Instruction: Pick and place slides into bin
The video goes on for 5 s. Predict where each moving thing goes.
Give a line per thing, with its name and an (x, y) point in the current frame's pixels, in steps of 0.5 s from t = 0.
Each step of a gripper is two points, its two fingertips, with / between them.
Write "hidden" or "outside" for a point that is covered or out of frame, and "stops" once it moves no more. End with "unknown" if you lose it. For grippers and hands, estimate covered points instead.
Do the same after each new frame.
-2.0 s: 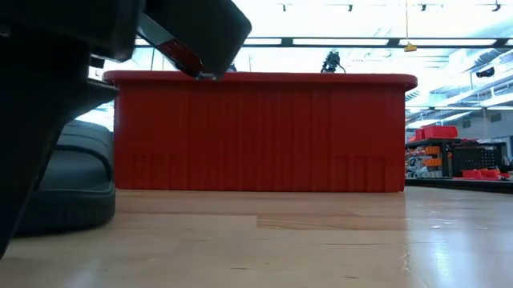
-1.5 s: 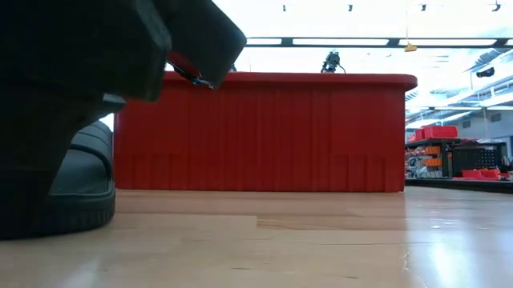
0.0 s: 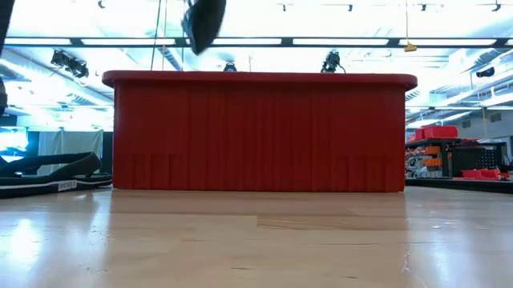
black sandal with white stripe: (51, 176) (51, 176) (51, 176) (51, 176) (51, 176) (51, 176) (51, 176) (51, 176) (51, 176) (72, 145) (105, 94)
robot's left gripper: outside (199, 95)/(199, 95) (186, 150)/(186, 151) (177, 145)/(177, 150) (214, 73)/(216, 75) (209, 40)/(209, 39) outside outside/(7, 66) (43, 141)/(72, 154) (51, 173)/(71, 181) (109, 132)/(109, 132)

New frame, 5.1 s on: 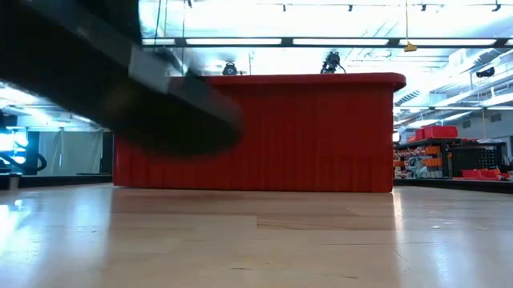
black sandal with white stripe: (112, 84) hidden hidden (200, 86) hidden hidden hidden hidden hidden hidden hidden
robot's left gripper: (134, 76)/(135, 76) outside outside (224, 107)/(224, 107) (219, 114)/(217, 114) (190, 118)/(182, 115) (225, 64)/(222, 67) outside outside outside outside

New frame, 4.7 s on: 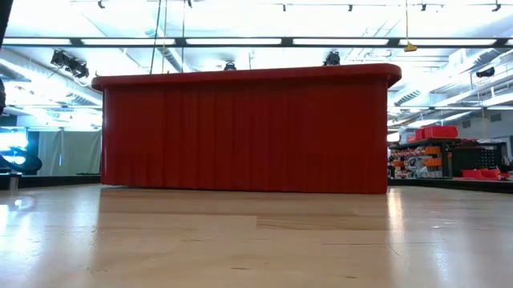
black sandal with white stripe: hidden hidden hidden hidden (353, 5) (315, 42) (277, 78) hidden hidden hidden hidden
robot's left gripper: outside outside outside outside outside outside outside outside outside (213, 5)/(214, 4) outside
robot's right gripper: outside outside outside outside outside (326, 29)/(326, 29) (308, 105)/(308, 105) (309, 130)/(310, 130) (304, 133)/(312, 132) (297, 111)/(306, 113) outside

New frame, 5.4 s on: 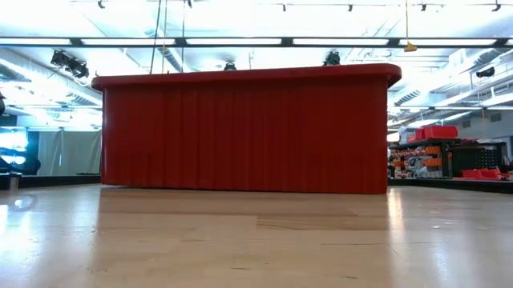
robot's left gripper: outside outside outside outside outside (143, 34)/(140, 30) (140, 56)/(139, 55) (140, 60)/(138, 57) (128, 58)/(127, 56) (125, 64)/(122, 61) (125, 63)/(123, 62)
robot's right gripper: outside outside outside outside outside (443, 15)/(428, 33) stops

